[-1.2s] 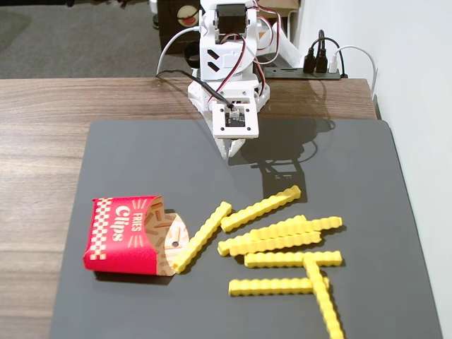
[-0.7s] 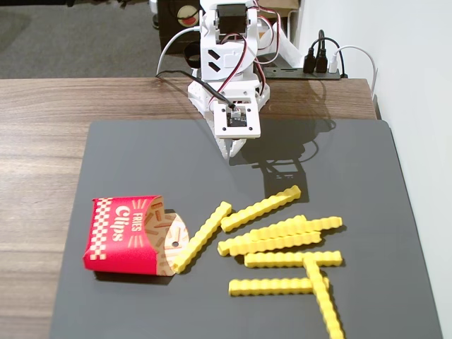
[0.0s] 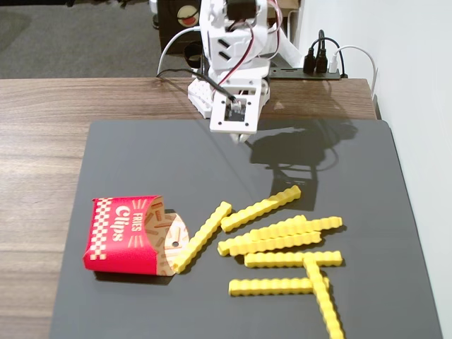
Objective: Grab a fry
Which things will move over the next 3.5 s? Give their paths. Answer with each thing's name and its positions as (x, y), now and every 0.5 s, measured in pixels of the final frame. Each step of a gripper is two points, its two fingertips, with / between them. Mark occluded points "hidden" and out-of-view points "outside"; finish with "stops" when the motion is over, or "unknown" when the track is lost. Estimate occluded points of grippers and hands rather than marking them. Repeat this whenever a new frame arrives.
yellow crinkle fry: (261, 208) (261, 208) (261, 208) (261, 208) (261, 208) (261, 208) (242, 190) (217, 167)
gripper: (238, 142)/(238, 142) (258, 139)/(258, 139) (275, 169)/(292, 179) (284, 185)/(304, 198) (282, 190)/(302, 202) (279, 192)/(287, 197) (276, 182)/(280, 184) (225, 149)/(230, 150)

